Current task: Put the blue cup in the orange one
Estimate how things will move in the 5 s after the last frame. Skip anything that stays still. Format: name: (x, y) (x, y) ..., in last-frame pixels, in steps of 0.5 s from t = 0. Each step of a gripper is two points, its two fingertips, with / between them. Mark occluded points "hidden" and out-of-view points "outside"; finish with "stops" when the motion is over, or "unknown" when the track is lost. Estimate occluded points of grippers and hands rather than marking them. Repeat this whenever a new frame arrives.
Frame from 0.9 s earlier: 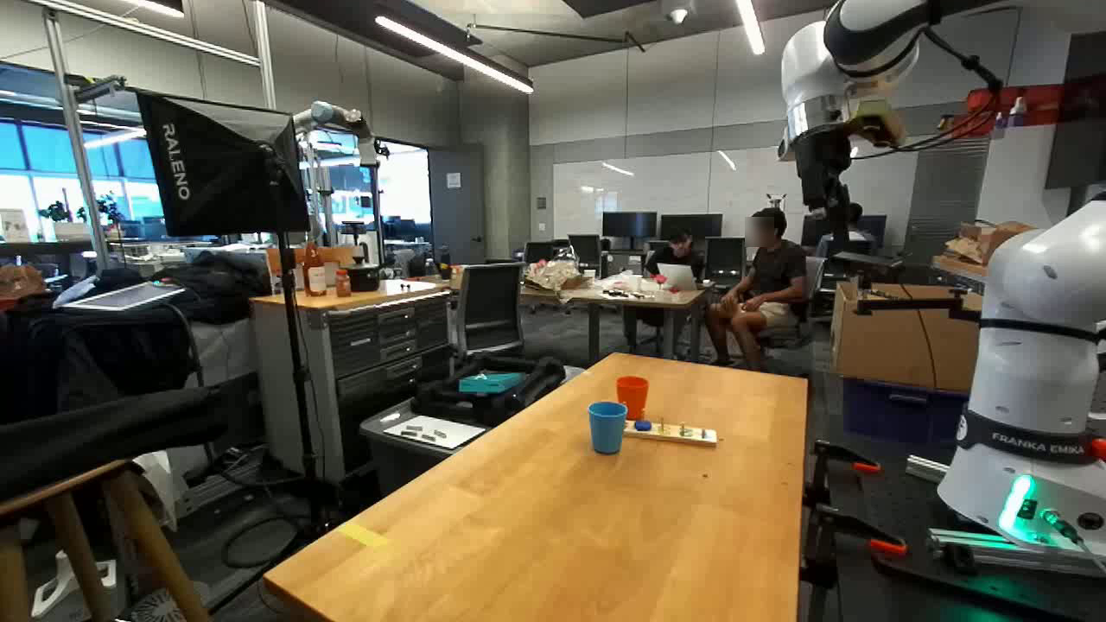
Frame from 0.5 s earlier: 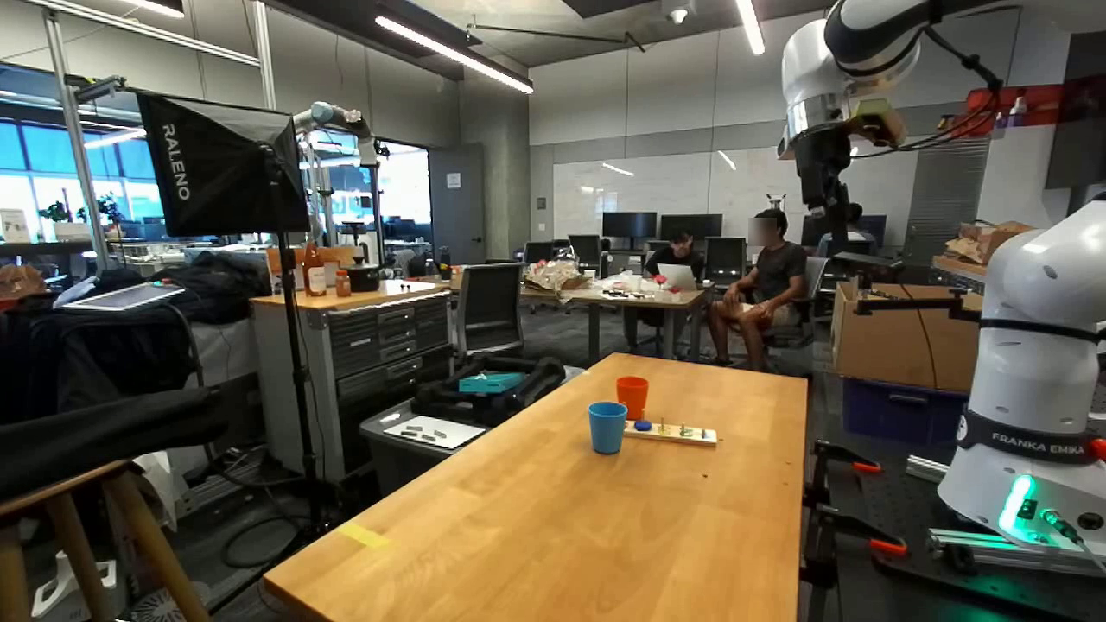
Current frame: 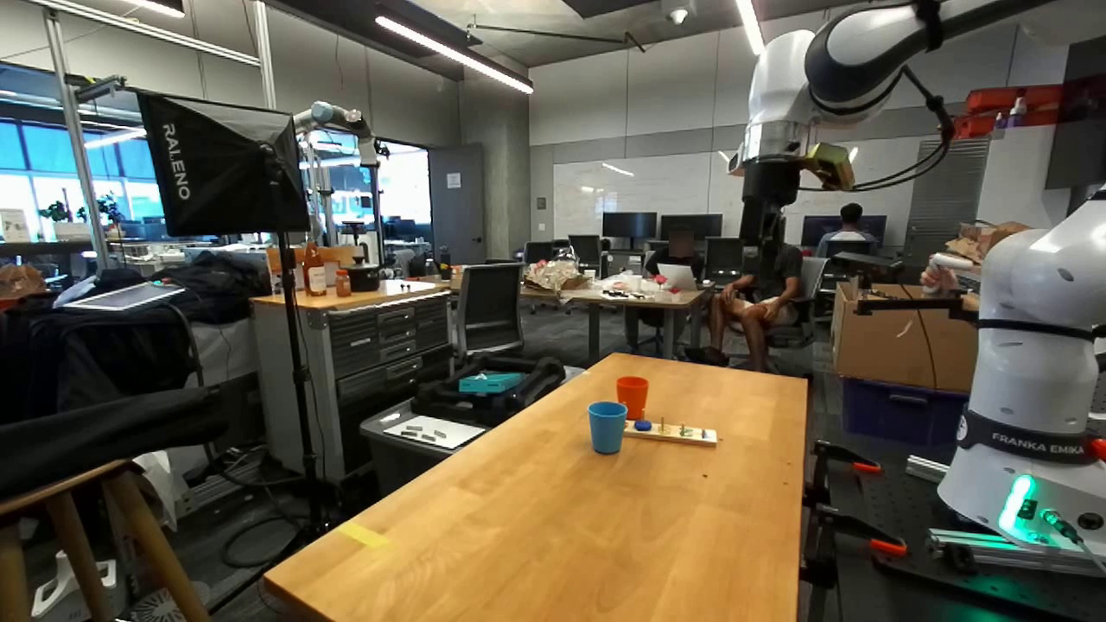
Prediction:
blue plastic cup: (607, 427) (607, 427) (607, 427) (607, 427) (607, 427) (607, 427) (607, 428) (606, 427) (598, 411) (603, 369) (617, 355)
gripper: (765, 280)/(751, 276) (687, 337)/(667, 344) (639, 363)/(613, 376) (612, 394)/(583, 411) (597, 412)/(566, 430) (597, 403)/(565, 421) (602, 418)/(580, 432) (594, 429)/(590, 432) (586, 420)/(584, 421) (590, 369)/(587, 370) (610, 347)/(607, 348)

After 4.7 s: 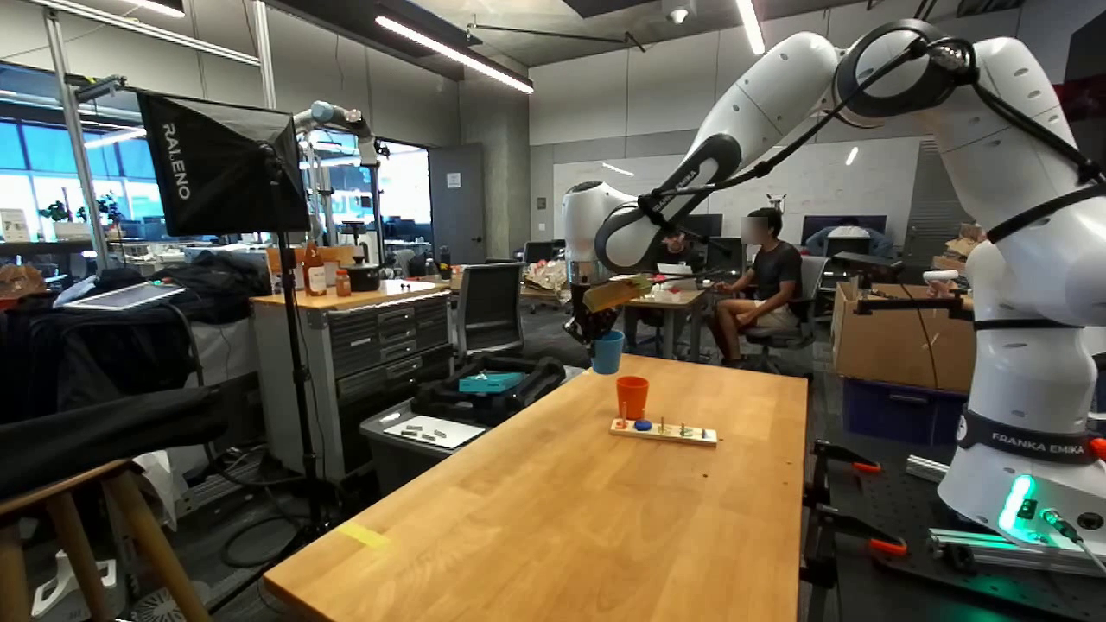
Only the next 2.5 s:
blue plastic cup: (607, 352) (622, 356) (638, 359) (639, 368) (634, 373) (633, 388)
gripper: (594, 355)/(592, 356) (616, 348)/(613, 349) (627, 358)/(624, 360) (628, 363)/(625, 365) (622, 363)/(617, 366) (613, 348)/(589, 356)

